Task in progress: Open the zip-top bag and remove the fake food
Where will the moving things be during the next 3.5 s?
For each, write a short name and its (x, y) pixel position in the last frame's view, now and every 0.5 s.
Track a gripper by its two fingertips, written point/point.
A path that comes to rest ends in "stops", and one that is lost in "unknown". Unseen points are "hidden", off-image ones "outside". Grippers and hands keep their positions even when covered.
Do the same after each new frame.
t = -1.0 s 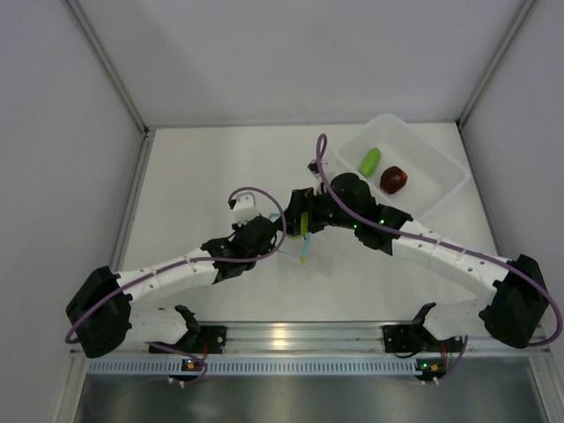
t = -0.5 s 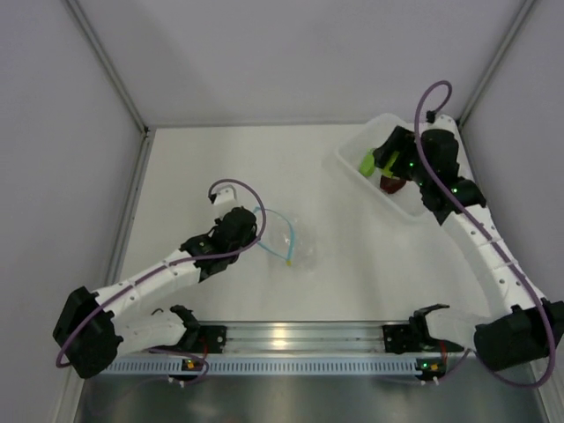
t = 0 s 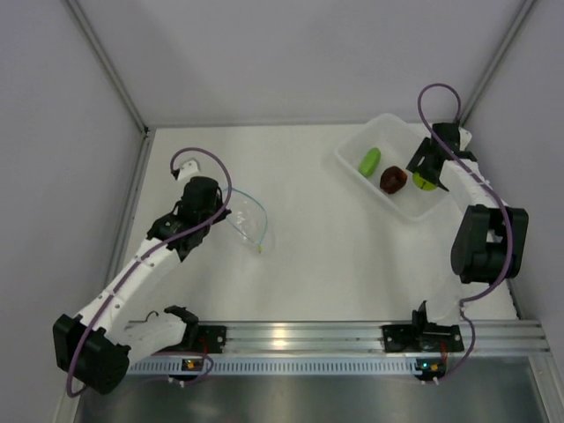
clear zip-top bag with blue seal: (247, 221) (222, 207) (228, 192) (239, 183) stops
robot's left gripper: (222, 205)/(222, 205) (199, 187)/(199, 187) (209, 156)/(209, 156) (224, 148)/(250, 142) (177, 165)/(211, 154) (164, 225)/(198, 216) (160, 231)/(193, 221) (161, 231)/(194, 222)
robot's right gripper: (415, 172)/(438, 184) (415, 162)/(443, 175) (380, 192)/(402, 205) (388, 196)/(412, 204) (401, 187)/(437, 190) (419, 203)/(458, 207) (414, 212)/(452, 215) (405, 213)/(442, 215)

